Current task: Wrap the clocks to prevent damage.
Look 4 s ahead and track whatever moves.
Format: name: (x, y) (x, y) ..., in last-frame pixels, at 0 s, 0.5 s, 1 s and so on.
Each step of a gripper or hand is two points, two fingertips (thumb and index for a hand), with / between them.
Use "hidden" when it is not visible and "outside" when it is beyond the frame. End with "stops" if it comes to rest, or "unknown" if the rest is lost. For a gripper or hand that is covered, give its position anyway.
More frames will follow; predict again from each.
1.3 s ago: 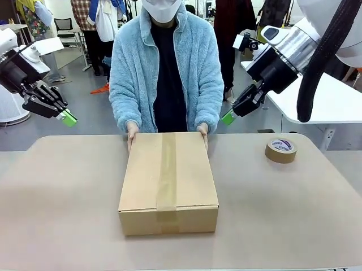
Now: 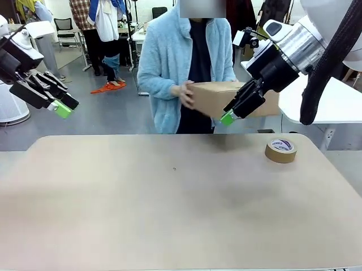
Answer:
taped cardboard box: (233, 99) (268, 85) (286, 80) (304, 82) (301, 83) (298, 85) stops
human hand on the left: (193, 82)/(193, 93) (232, 74)/(241, 83) (248, 67)/(254, 74) outside outside outside outside outside outside
robot's left gripper: (63, 114)/(76, 104) (63, 117)/(77, 107) (63, 118)/(76, 108) (63, 115)/(75, 105) (62, 111)/(69, 98) (57, 106)/(65, 92) stops
robot's right gripper: (229, 109)/(225, 121) (229, 113)/(226, 125) (229, 113)/(226, 125) (236, 101)/(235, 112) (252, 107)/(252, 117) (254, 109)/(254, 119) stops

